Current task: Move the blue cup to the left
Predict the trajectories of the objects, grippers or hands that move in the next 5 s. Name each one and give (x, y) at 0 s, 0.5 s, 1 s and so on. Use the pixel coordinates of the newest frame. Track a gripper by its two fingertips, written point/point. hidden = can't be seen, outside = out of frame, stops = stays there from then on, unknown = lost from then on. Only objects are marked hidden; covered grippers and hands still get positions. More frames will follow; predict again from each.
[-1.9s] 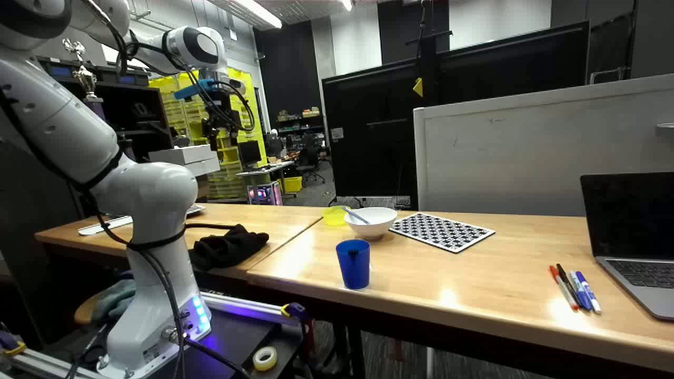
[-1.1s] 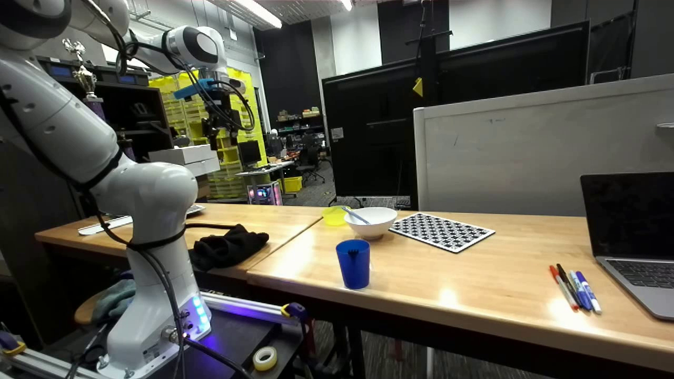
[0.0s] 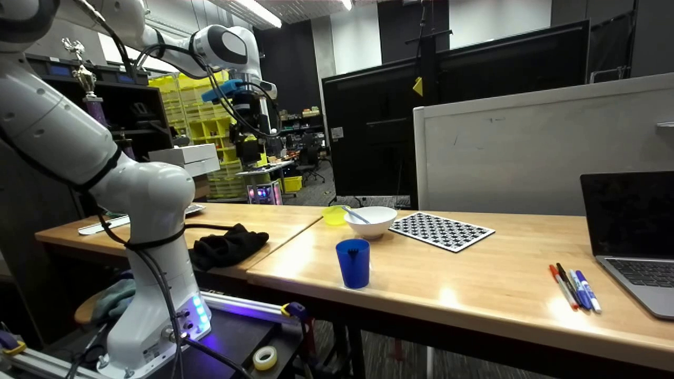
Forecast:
gripper: (261, 154)/(242, 158) (280, 159)/(258, 164) (288, 173)/(265, 174) (288, 173)/(264, 174) (295, 181)/(272, 182) (320, 196)/(297, 196) (331, 218)/(308, 216) (331, 223)/(308, 221) (331, 228)/(308, 225) (334, 236)/(310, 233) (344, 243)/(318, 240)

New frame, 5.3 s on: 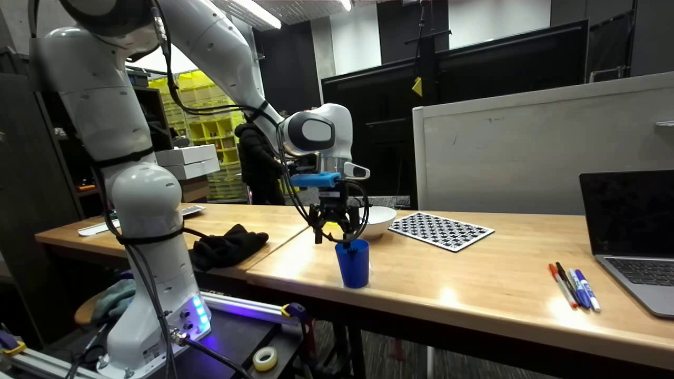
blue plastic cup: (353, 263) (353, 263) (353, 260) (347, 249) (325, 215) (315, 188) (318, 179) (324, 189) (315, 196) (303, 203) (298, 208)
gripper: (346, 248)/(320, 244) (345, 258)/(325, 254) (342, 257)/(337, 256) (339, 250)/(338, 250) (315, 214)/(313, 215) (298, 183)/(297, 183) (310, 179)/(308, 180) (316, 189)/(315, 189) (306, 195)/(305, 196) (291, 203)/(289, 203) (288, 207)/(286, 207)

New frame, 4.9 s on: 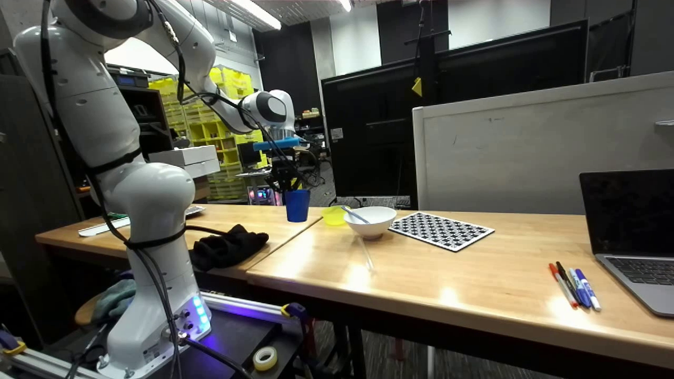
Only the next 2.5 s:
blue plastic cup: (297, 205) (303, 214) (308, 222) (312, 227) (314, 230) (315, 234)
gripper: (287, 205)/(286, 205) (291, 215)/(290, 215) (300, 223)/(298, 224) (311, 216)/(300, 218) (320, 174)/(293, 181) (309, 171)/(281, 170)

